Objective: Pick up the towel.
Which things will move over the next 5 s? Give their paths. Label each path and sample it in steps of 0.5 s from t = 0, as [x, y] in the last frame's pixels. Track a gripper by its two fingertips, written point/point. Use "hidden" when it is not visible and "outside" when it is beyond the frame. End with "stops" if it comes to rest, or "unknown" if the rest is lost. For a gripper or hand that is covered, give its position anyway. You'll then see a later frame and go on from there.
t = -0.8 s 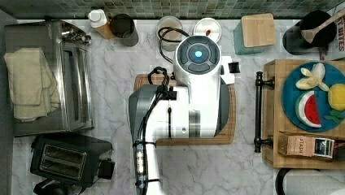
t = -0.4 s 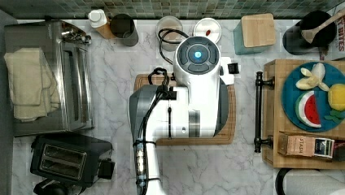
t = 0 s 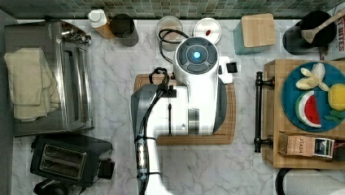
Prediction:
folded pale yellow towel: [31, 83] [31, 83] [31, 83] [31, 83] [31, 83] [31, 83] [31, 83] [31, 83] [31, 78] [32, 74] [33, 69]
robot gripper: [181, 77]/[207, 75] [177, 74]/[201, 68] [161, 74]/[182, 62] [125, 75]/[143, 60] [96, 77]/[111, 59] [76, 79]/[89, 60] [56, 80]/[68, 60] [40, 80]/[50, 61] [40, 73]/[47, 60] [41, 67]/[45, 59] [42, 63]/[44, 59]

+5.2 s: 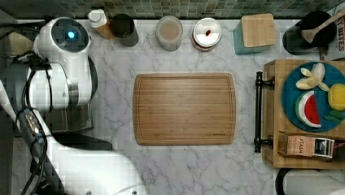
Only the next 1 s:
folded pale yellow towel: [33, 67] [70, 68] [107, 70]
robot gripper: [43, 64]/[45, 59] [78, 67]/[81, 63] [113, 70]/[116, 67]

